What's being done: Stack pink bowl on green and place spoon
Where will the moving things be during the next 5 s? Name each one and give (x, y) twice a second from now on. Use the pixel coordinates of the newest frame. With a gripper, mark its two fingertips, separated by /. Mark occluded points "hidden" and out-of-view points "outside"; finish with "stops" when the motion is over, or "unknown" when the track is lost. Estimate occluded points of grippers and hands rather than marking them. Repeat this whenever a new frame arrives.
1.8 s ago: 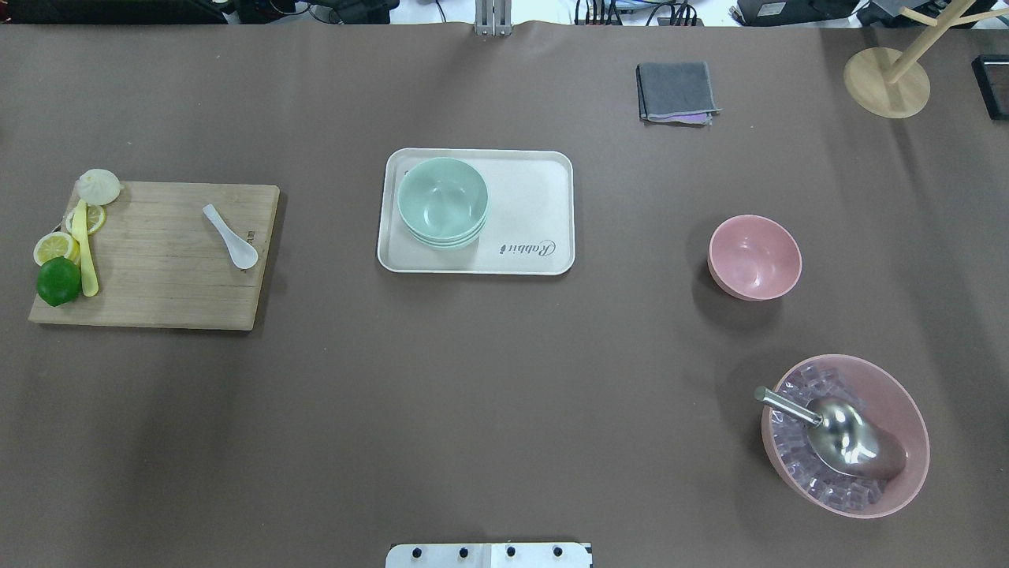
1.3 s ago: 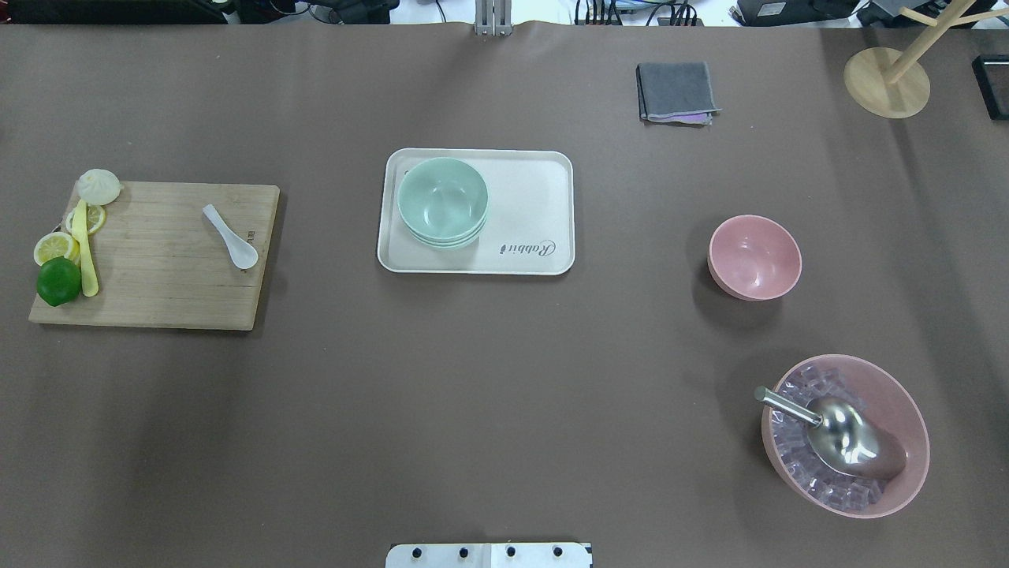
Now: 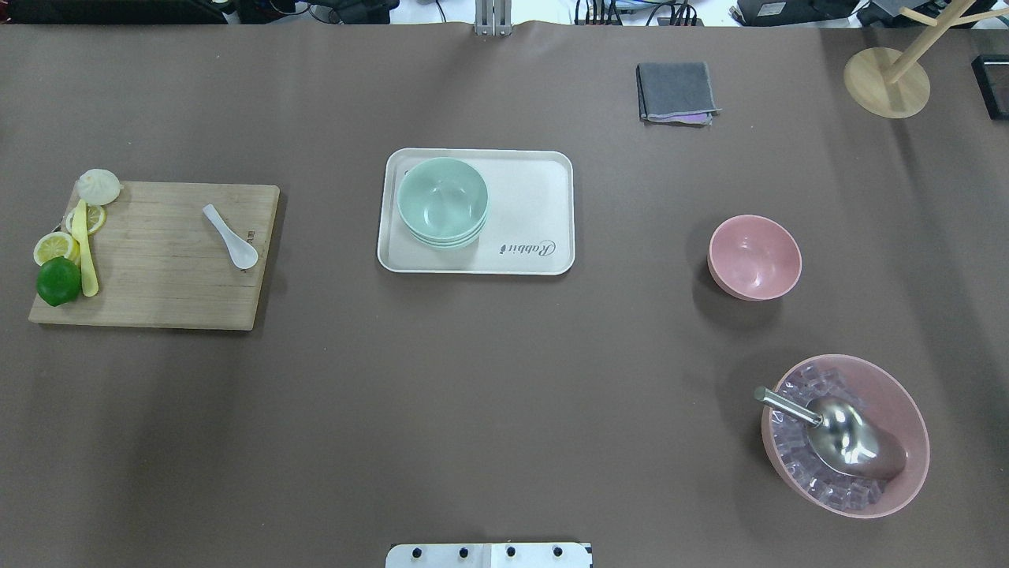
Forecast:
small pink bowl: (754, 259) (754, 259) (754, 259) (752, 259) (746, 260) (734, 254) (619, 177) (518, 150) (447, 148) (428, 157) (428, 170)
robot's left gripper: outside outside outside outside outside outside (73, 187)/(130, 171) (164, 216)/(219, 191) (189, 231)/(240, 210) (196, 232)/(236, 215) (197, 232)/(234, 217)
robot's right gripper: outside outside (878, 242)/(931, 238) (775, 255)/(824, 252) (772, 260)/(794, 259) (762, 247)/(764, 247) (659, 180)/(661, 181) (547, 159)/(550, 160) (486, 172)/(488, 173) (469, 178)/(471, 180) (472, 192)/(474, 194)

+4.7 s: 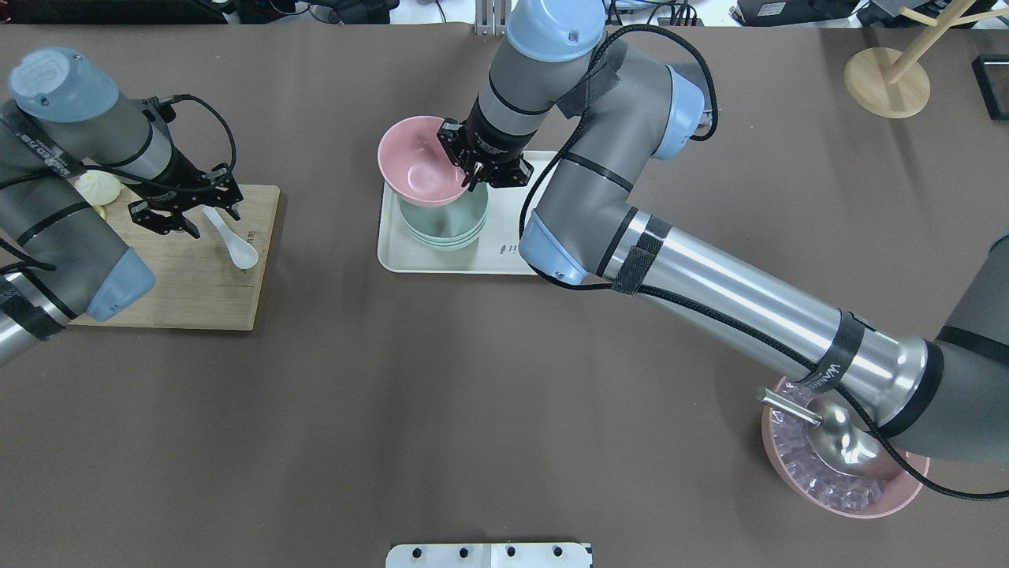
small pink bowl: (426, 161) (430, 179) (435, 190) (440, 195) stops
white ceramic spoon: (233, 240) (233, 240) (232, 244) (229, 251) (252, 239) (345, 195) (412, 170) (424, 178) (436, 185) stops
robot's left gripper: (196, 232)/(235, 216) (199, 233)/(233, 219) (200, 234)/(231, 222) (218, 233)/(222, 231) (257, 207)/(261, 206) (361, 147)/(365, 145) (405, 164)/(421, 156) (318, 166)/(373, 138) (115, 183)/(174, 187) outside outside
robot's right gripper: (469, 185)/(472, 186) (473, 200)/(475, 201) (468, 196)/(491, 209) (469, 168)/(524, 199) (539, 132)/(595, 167) (689, 125)/(742, 151) (751, 137)/(804, 157) (761, 139)/(814, 158) (896, 162)/(950, 161) outside outside

